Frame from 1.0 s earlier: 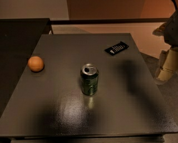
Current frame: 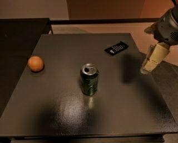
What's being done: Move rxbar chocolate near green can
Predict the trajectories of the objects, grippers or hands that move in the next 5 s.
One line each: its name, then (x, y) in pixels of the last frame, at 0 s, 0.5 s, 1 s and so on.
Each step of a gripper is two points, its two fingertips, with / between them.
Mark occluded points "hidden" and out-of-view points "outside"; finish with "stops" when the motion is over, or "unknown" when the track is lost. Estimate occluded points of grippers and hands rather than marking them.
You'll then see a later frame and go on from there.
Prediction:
black rxbar chocolate bar: (117, 48) (117, 48) (117, 48) (117, 48) (117, 48) (117, 48) (116, 49) (114, 49) (113, 50) (114, 52) (115, 54)
robot gripper: (144, 72)/(145, 31) (134, 63)/(140, 27) (128, 58)/(135, 27) (124, 56)/(132, 29) (120, 57)/(128, 33) (117, 58)/(126, 35) (116, 56)/(123, 38) (116, 54)/(120, 41) (115, 52)/(117, 45) (118, 53)/(119, 47) (119, 55)/(121, 48)

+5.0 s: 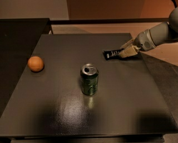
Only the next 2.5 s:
black rxbar chocolate bar: (115, 54) (115, 63) (113, 75) (112, 84) (110, 87) (108, 88)
green soda can: (90, 80) (90, 80) (90, 80) (89, 80) (86, 81) (83, 81)
robot gripper: (119, 55)/(121, 48) (120, 62)/(121, 54) (118, 69)/(118, 63) (115, 75)/(114, 71) (113, 78)/(112, 74) (112, 79)/(111, 75)

